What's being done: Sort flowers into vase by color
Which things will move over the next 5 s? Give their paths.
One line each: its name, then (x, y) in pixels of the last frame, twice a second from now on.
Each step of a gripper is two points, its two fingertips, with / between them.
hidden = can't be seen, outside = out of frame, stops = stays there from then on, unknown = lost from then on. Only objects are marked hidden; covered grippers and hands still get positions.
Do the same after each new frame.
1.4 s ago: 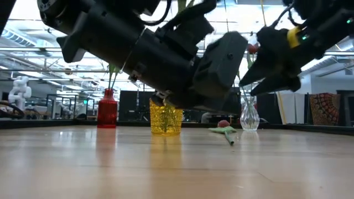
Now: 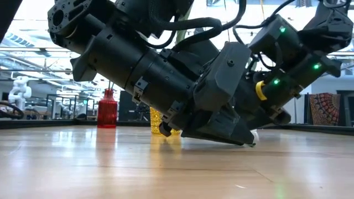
robot's left gripper: (245, 140)/(253, 139) (247, 142)/(254, 140) (257, 138)/(265, 136) (280, 95)/(288, 90) outside outside outside outside outside outside outside
robot's right gripper: (225, 127)/(237, 131) (219, 134)/(226, 133) (231, 114)/(231, 114) (255, 42)/(255, 42) outside outside outside outside outside outside outside

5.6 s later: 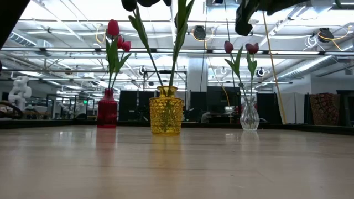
dark red tulip: (337, 2) (332, 3) (326, 4) (287, 14) (263, 12) (252, 28) (255, 42) (260, 54) (260, 58) stops
robot's left gripper: outside outside outside (322, 45)/(353, 28) (328, 1)/outside outside outside outside outside outside outside
robot's right gripper: outside outside outside outside outside (247, 28)/(247, 28) (252, 48)/(252, 48) (251, 54)/(253, 54) (251, 63)/(256, 65) (255, 74)/(261, 78) (273, 15)/(267, 24)

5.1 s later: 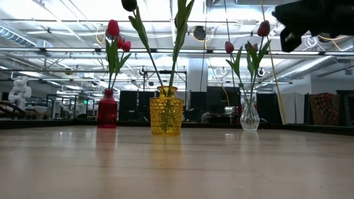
robot's left gripper: outside outside outside outside (80, 22)/(79, 22) (81, 35)/(80, 35) (92, 43)/(91, 43) (100, 48)/(99, 47) (95, 48)/(95, 48) (84, 42)/(83, 42) (81, 43)/(81, 43)
robot's right gripper: (275, 11)/(271, 15) outside outside (284, 32)/(284, 32) (288, 39)/(288, 39) (292, 38)/(292, 38) (292, 48)/(292, 48) (297, 49)/(297, 49) (302, 42)/(302, 42) (304, 42)/(304, 42) (299, 39)/(299, 39)

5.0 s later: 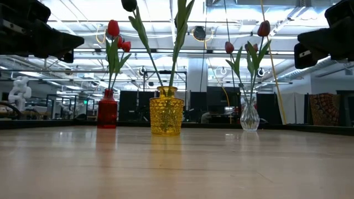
robot's left gripper: (81, 43)/(81, 43) (83, 44)/(82, 44) (83, 44)/(83, 44) (83, 45)/(83, 44) (86, 46)/(85, 46) stops
robot's right gripper: (299, 39)/(299, 39) (288, 45)/(288, 45) (281, 49)/(281, 49) stops

